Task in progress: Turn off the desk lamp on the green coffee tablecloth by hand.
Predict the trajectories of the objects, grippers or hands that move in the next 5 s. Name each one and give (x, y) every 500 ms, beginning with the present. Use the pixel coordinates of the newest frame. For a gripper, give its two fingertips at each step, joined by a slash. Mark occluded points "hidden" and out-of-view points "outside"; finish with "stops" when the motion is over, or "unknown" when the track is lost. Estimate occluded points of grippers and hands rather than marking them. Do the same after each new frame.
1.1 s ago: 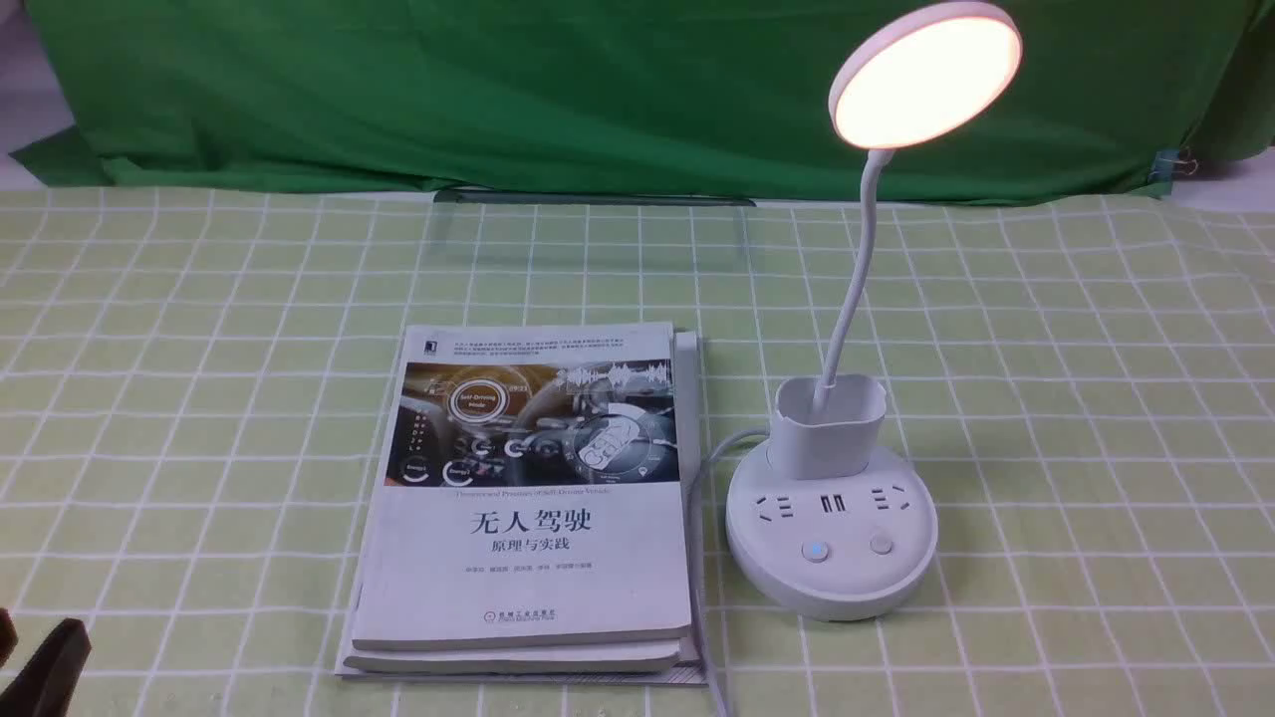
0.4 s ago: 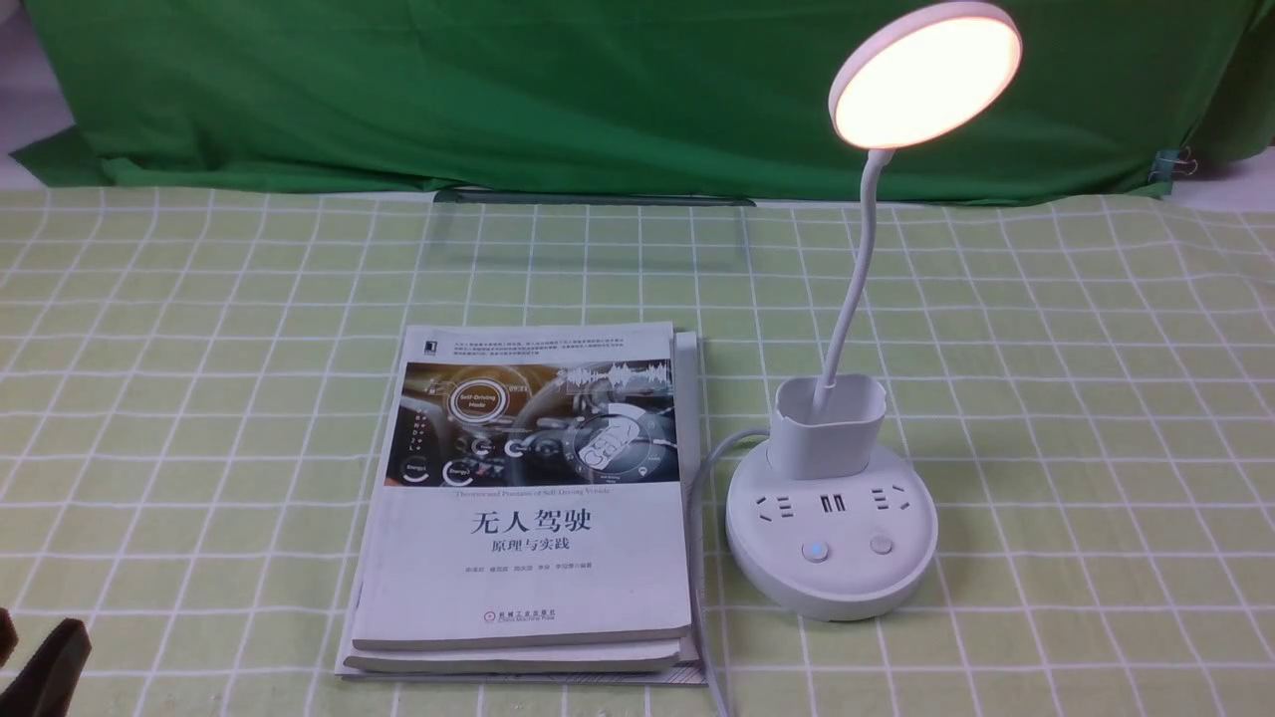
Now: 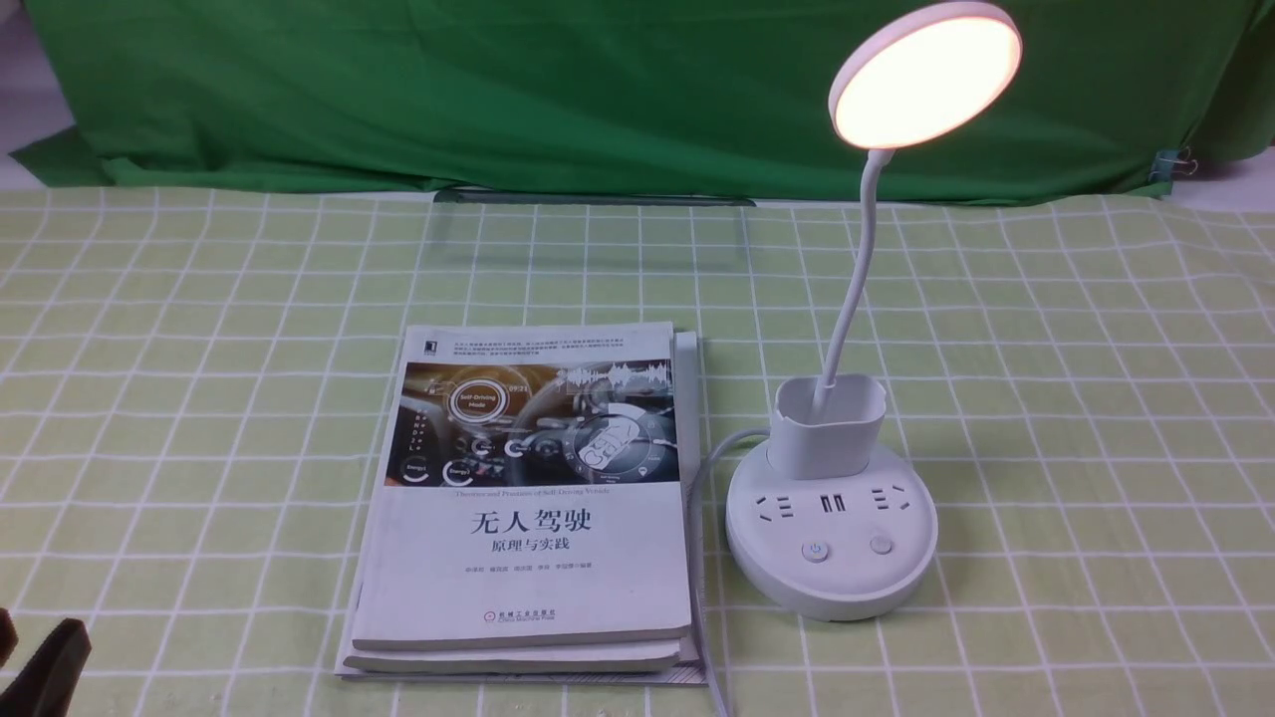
robot's right gripper: outside outside outside (1198, 478)/(1206, 477) (895, 472)/(901, 469) (850, 485)/(855, 483) (848, 493)/(853, 490) (851, 483)/(857, 481) stops

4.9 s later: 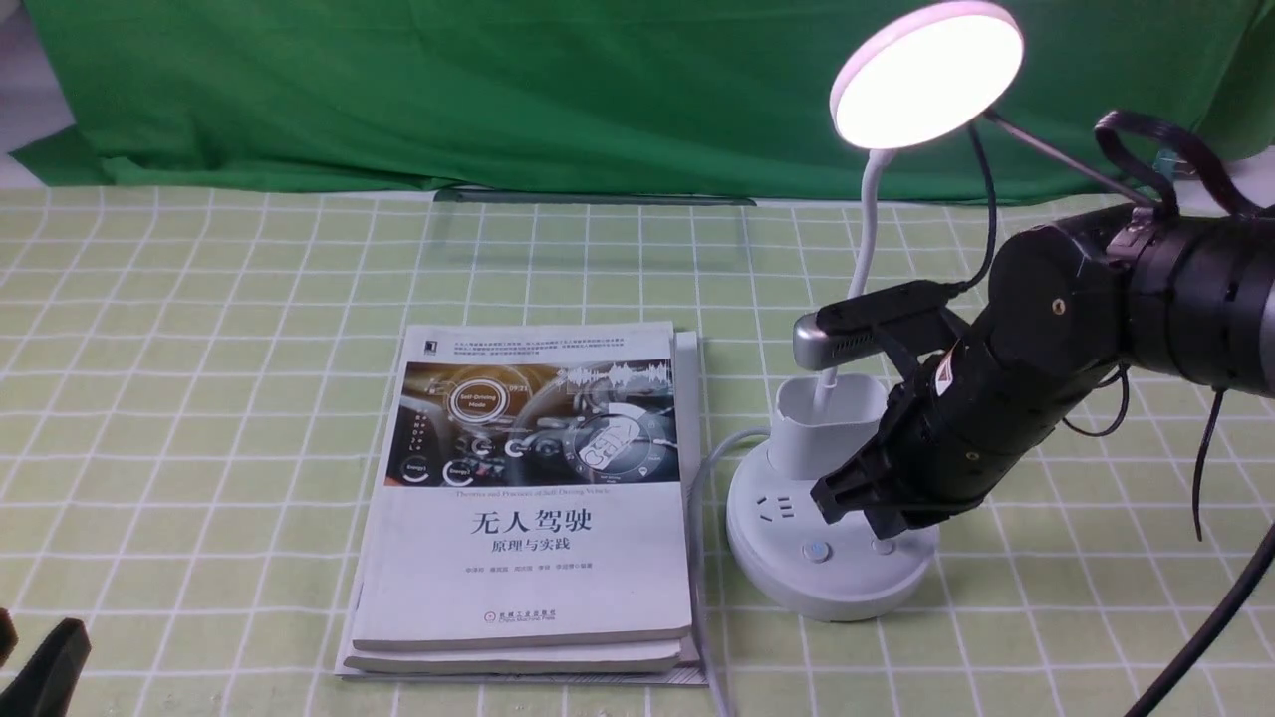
robot's right gripper: (852, 468)/(857, 465) (860, 473)/(865, 470) (1026, 487)/(1034, 483) (1150, 396)/(1158, 392) outside outside outside outside outside outside unknown

